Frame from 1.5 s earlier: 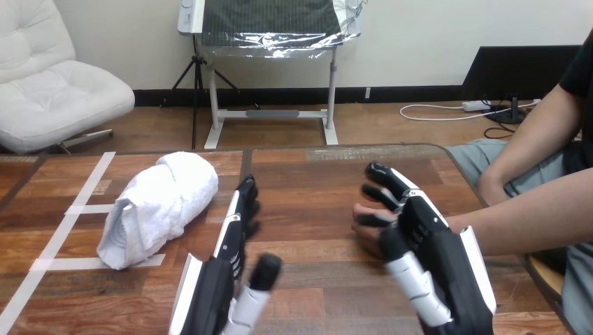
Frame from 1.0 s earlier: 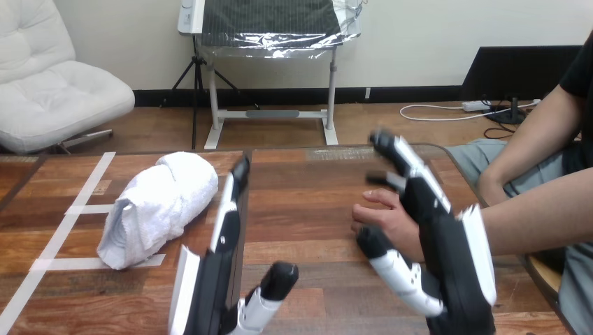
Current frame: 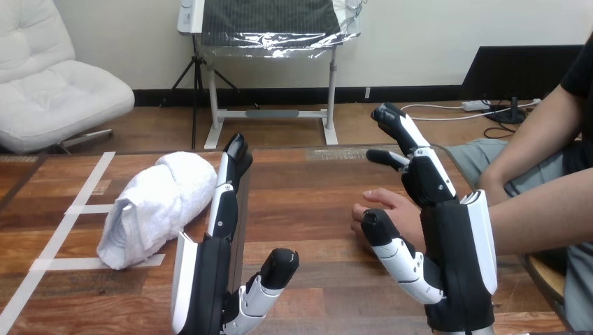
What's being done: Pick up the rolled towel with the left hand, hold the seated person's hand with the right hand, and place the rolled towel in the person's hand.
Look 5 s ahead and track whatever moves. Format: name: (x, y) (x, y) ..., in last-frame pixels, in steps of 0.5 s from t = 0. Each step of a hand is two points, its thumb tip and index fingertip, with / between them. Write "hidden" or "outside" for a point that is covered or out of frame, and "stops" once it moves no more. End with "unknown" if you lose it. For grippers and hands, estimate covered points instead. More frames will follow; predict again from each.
left robot hand: (289, 253)/(239, 136) (286, 252)/(243, 137) (284, 252)/(246, 138) (282, 253)/(254, 141) stops
right robot hand: (369, 214)/(374, 112) (363, 214)/(371, 114) (358, 215)/(368, 117) (355, 216)/(366, 121) (353, 216)/(362, 126) (352, 217)/(359, 128) (353, 217)/(358, 129) (354, 217)/(358, 130) (357, 217)/(358, 131) (359, 217)/(358, 132) (364, 216)/(362, 128)

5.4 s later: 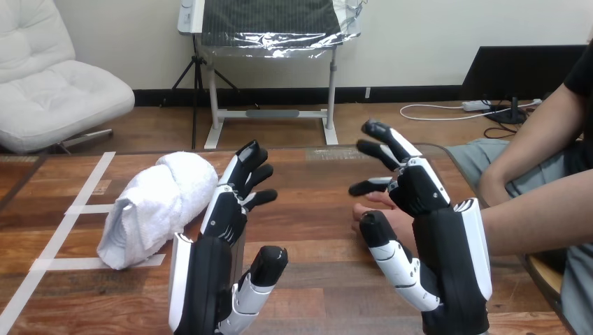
left robot hand: (276, 249)/(255, 142) (275, 246)/(260, 143) (281, 248)/(264, 143) (282, 250)/(259, 140) (284, 253)/(254, 137) (282, 253)/(242, 134) (280, 253)/(235, 133) stops

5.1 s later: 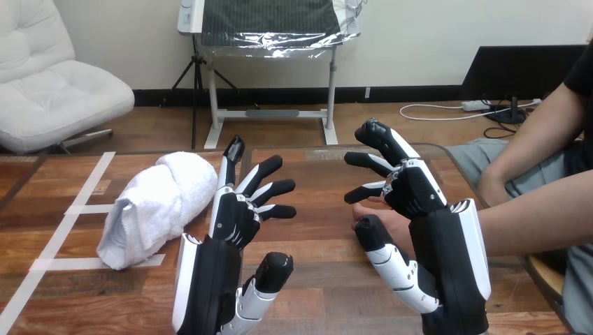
left robot hand: (282, 255)/(237, 137) (286, 257)/(241, 138) (285, 257)/(241, 138) (284, 256)/(239, 138) (282, 256)/(234, 137) (282, 253)/(230, 132) (282, 249)/(225, 128) (282, 241)/(213, 127) (270, 221)/(189, 118) (236, 185)/(154, 87) (210, 175)/(133, 81)
right robot hand: (362, 218)/(365, 124) (361, 219)/(364, 124) (362, 219)/(364, 124) (361, 220)/(361, 127) (359, 221)/(359, 129) (359, 221)/(357, 130) (359, 221)/(355, 132) (360, 221)/(354, 133) stops

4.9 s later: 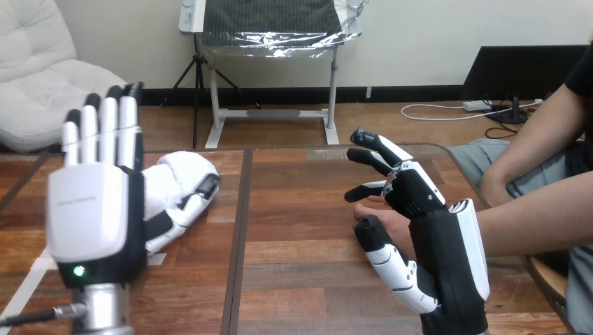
left robot hand: (215, 177)/(138, 83) (189, 167)/(113, 74) (186, 167)/(112, 80) (183, 166)/(111, 86) (185, 169)/(119, 102) (197, 172)/(137, 116) (210, 176)/(152, 126) (215, 175)/(155, 130) (220, 182)/(159, 135) (220, 200)/(162, 146) (208, 221)/(155, 156)
right robot hand: (361, 219)/(352, 136) (360, 220)/(350, 139) (360, 221)/(349, 140) (359, 221)/(348, 142) (360, 220)/(348, 143) (359, 221)/(347, 144) (359, 222)/(346, 146) (359, 222)/(345, 148) (358, 222)/(344, 149) stops

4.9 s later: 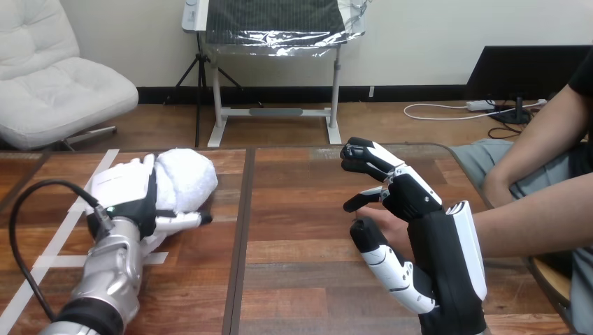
rolled white towel: (159, 203) (158, 202) (158, 201) (158, 203) (157, 204) (155, 205) (153, 205) (163, 209) (175, 211) (195, 207) (221, 201)
left robot hand: (210, 218)/(157, 155) (198, 232)/(147, 164) (183, 243)/(142, 170) (168, 242)/(144, 179) (168, 239)/(146, 176) (169, 235)/(148, 174) (170, 234)/(148, 174) (179, 232)/(158, 179) (190, 231)/(166, 182) (208, 228)/(180, 183) (233, 227)/(199, 183)
right robot hand: (357, 222)/(342, 152) (357, 222)/(342, 153) (356, 222)/(340, 155) (354, 224)/(338, 158) (355, 223)/(339, 160) stops

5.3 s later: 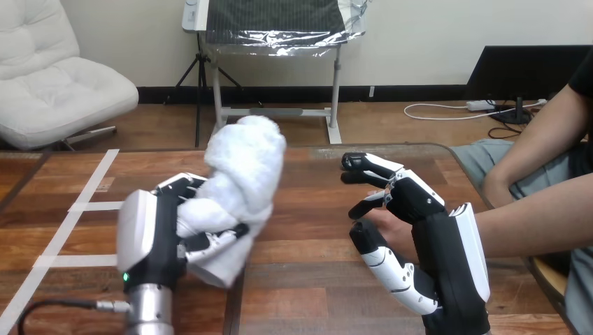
rolled white towel: (233, 199) (249, 196) (258, 186) (255, 169) (255, 174) (258, 187) (261, 189) (261, 185) (256, 182) (255, 181) (250, 179)
left robot hand: (246, 228)/(209, 184) (263, 230)/(221, 185) (276, 225)/(227, 179) (279, 213)/(220, 169) (282, 218)/(221, 174) (285, 230)/(224, 186) (288, 233)/(226, 189) (288, 229)/(224, 185) (283, 227)/(219, 182) (283, 227)/(218, 182) (279, 225)/(213, 180)
right robot hand: (357, 224)/(343, 161) (350, 229)/(347, 154) (349, 236)/(359, 148) (385, 222)/(419, 111) (411, 222)/(448, 104) (433, 229)/(462, 113) (466, 262)/(473, 151) (486, 288)/(469, 194) (498, 302)/(465, 217) (493, 290)/(456, 208) (487, 292)/(445, 213)

